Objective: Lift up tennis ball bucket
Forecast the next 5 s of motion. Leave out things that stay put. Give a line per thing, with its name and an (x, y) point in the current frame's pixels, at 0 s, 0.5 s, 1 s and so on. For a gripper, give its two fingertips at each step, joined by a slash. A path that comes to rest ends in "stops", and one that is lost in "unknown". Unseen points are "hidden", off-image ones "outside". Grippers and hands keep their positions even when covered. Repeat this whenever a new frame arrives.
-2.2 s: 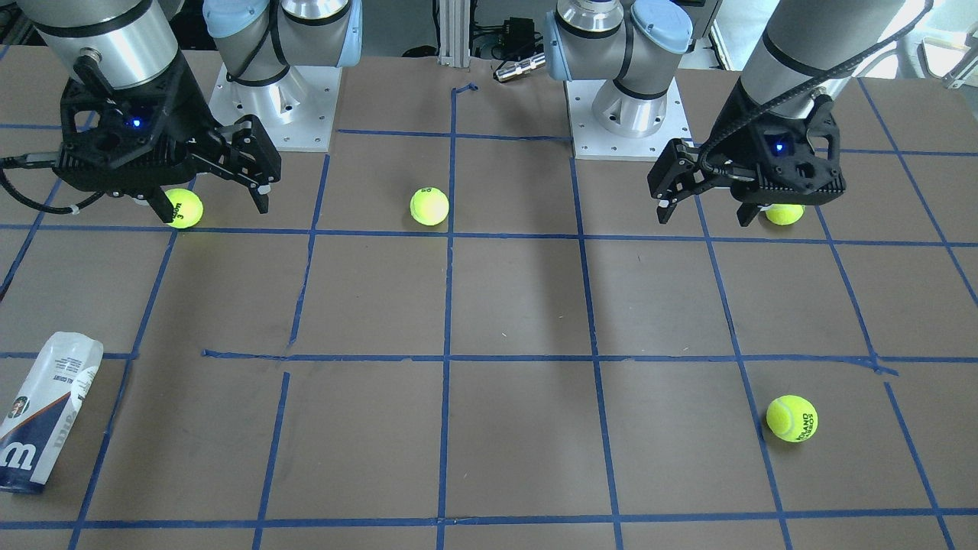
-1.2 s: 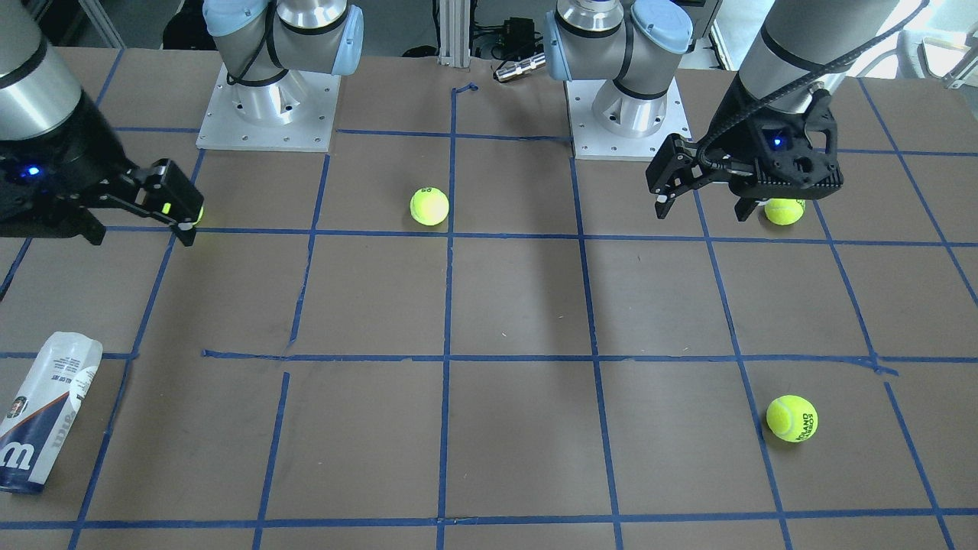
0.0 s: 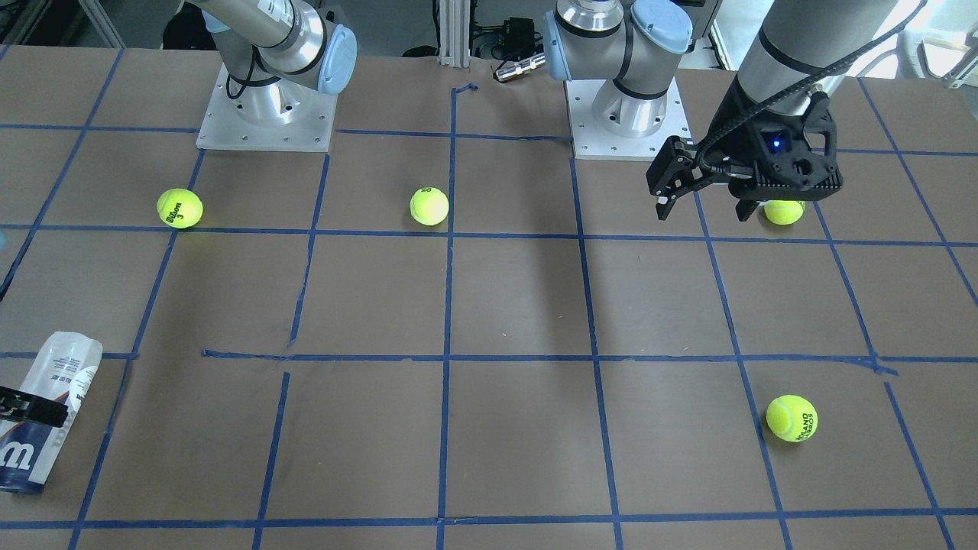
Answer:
white and blue tennis ball can: (46, 411) (46, 411) (46, 411) (46, 411) (44, 409) (101, 403) (198, 394) (295, 385) (366, 359) (452, 341) (511, 334)
robot's left gripper: (736, 216)/(663, 216) (738, 217)/(664, 217) (741, 217)/(668, 217) (743, 217)/(669, 217) (745, 218)/(671, 218) (747, 218)/(674, 218) (766, 219)/(693, 221) (795, 221)/(721, 222) (844, 217)/(774, 224) (867, 215)/(800, 225) (866, 215)/(800, 225)
robot's right gripper: (63, 420)/outside (79, 427)/(18, 418) (83, 424)/(23, 416) (85, 421)/(28, 415) (81, 421)/(30, 417) (101, 408)/(45, 411) (209, 380)/(151, 402) (333, 352)/(292, 390) (417, 324)/(397, 368) (490, 319)/(489, 360) (517, 311)/(522, 350)

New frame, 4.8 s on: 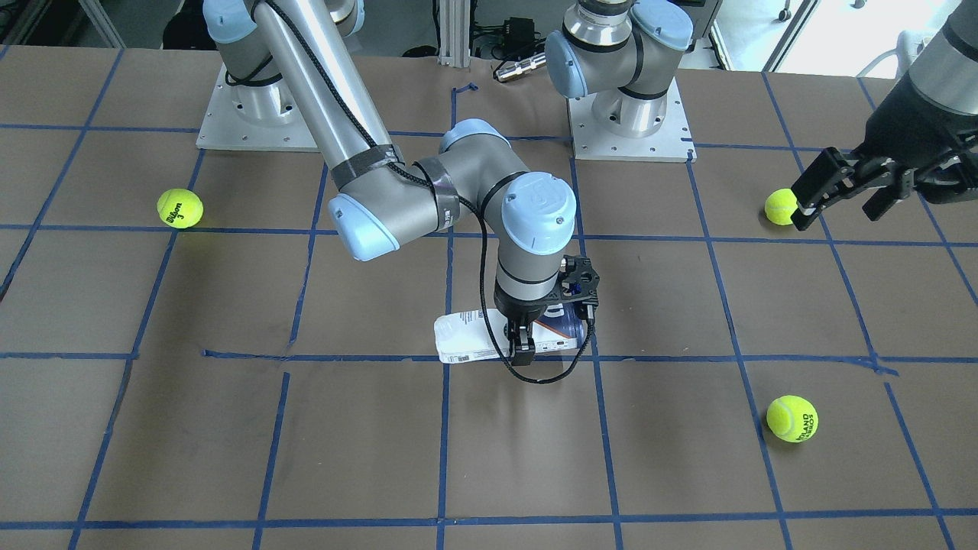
white and blue tennis ball can: (510, 333) (512, 336) (512, 341) (512, 345) (512, 341) (511, 332) (510, 321) stops
robot's left gripper: (866, 215)/(800, 225) (866, 215)/(799, 225) (865, 215)/(799, 226) (863, 216)/(796, 226) (862, 215)/(796, 225) (857, 216)/(791, 225) (829, 225)/(766, 230) (757, 250)/(703, 249) (687, 284)/(645, 277) (628, 299)/(593, 290) (592, 303)/(558, 293)
robot's right gripper: (514, 312)/(518, 351) (515, 314)/(519, 352) (511, 317)/(515, 358) (509, 315)/(512, 365) (493, 314)/(488, 369) (416, 282)/(393, 346) (333, 233)/(290, 296) (286, 208)/(225, 263) (263, 186)/(178, 213) (250, 175)/(164, 176) (255, 167)/(172, 167)

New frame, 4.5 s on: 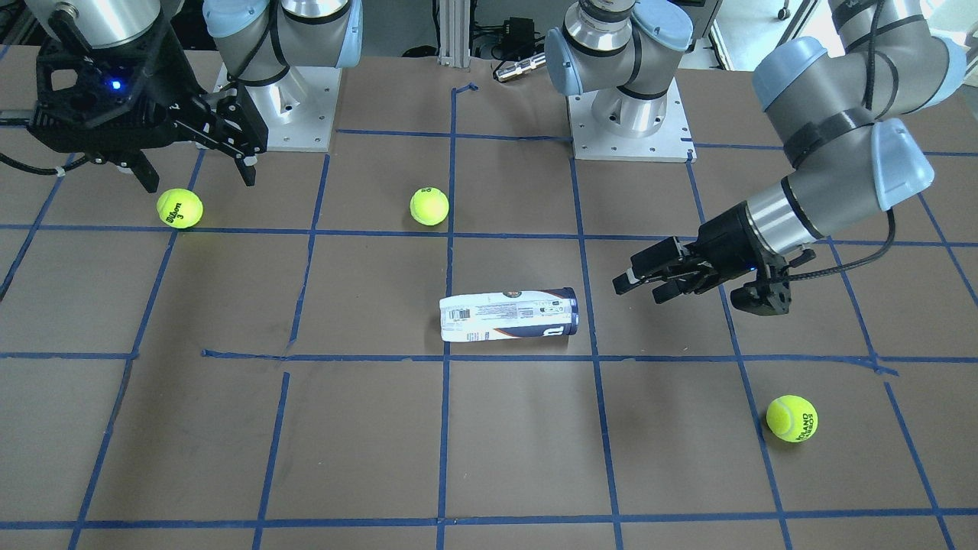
white and blue tennis ball can: (509, 315) (509, 316) (509, 318) (509, 318) (522, 328) (535, 339) (558, 353) (611, 378) (603, 396) (583, 413) (568, 421)
robot's left gripper: (625, 299)/(589, 290) (591, 303)/(557, 294) (580, 306)/(547, 296) (570, 306)/(538, 295) (558, 306)/(536, 299) (561, 319)/(555, 318) (595, 353)/(594, 353) (635, 372)/(635, 372) (619, 399)/(619, 399) (580, 412)/(580, 412) (552, 408)/(552, 408)

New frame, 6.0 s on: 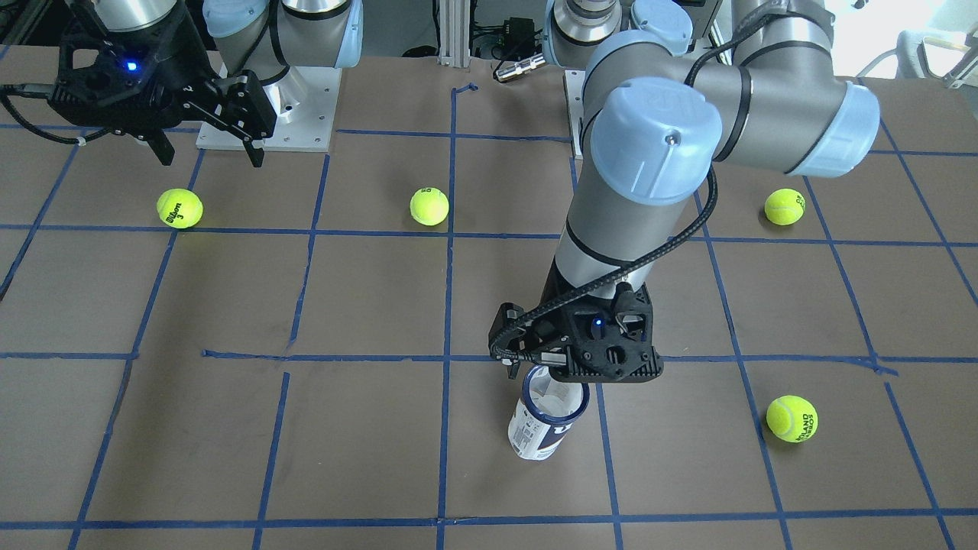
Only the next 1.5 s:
robot's left gripper: (594, 372)/(517, 372) (669, 322)/(589, 324) (718, 264)/(641, 267) (753, 240)/(678, 244)

